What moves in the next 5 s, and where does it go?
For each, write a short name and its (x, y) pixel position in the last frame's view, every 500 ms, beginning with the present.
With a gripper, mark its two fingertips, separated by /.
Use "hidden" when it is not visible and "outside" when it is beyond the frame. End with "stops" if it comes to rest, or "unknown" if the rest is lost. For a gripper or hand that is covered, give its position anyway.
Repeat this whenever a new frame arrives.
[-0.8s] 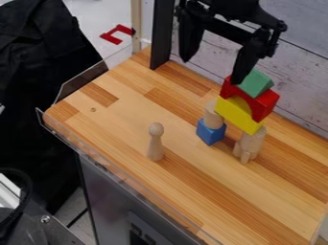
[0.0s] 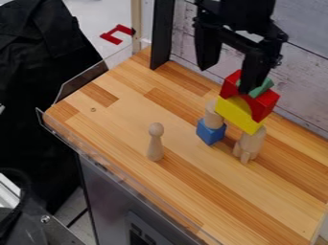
green triangular block: (255, 82) (255, 82) (255, 82) (255, 82) (255, 82) (248, 83) (213, 87) (179, 91) (144, 96) (138, 103) (136, 104)
black robot gripper: (203, 70)/(245, 93) (219, 64)/(258, 87) (234, 58)/(270, 82) (238, 65)/(273, 88) (242, 76)/(266, 91) (235, 77)/(259, 92) (202, 83)/(224, 94) (168, 88)/(189, 97) (134, 93)/(154, 99) (126, 99)/(148, 106) (132, 65)/(163, 75)

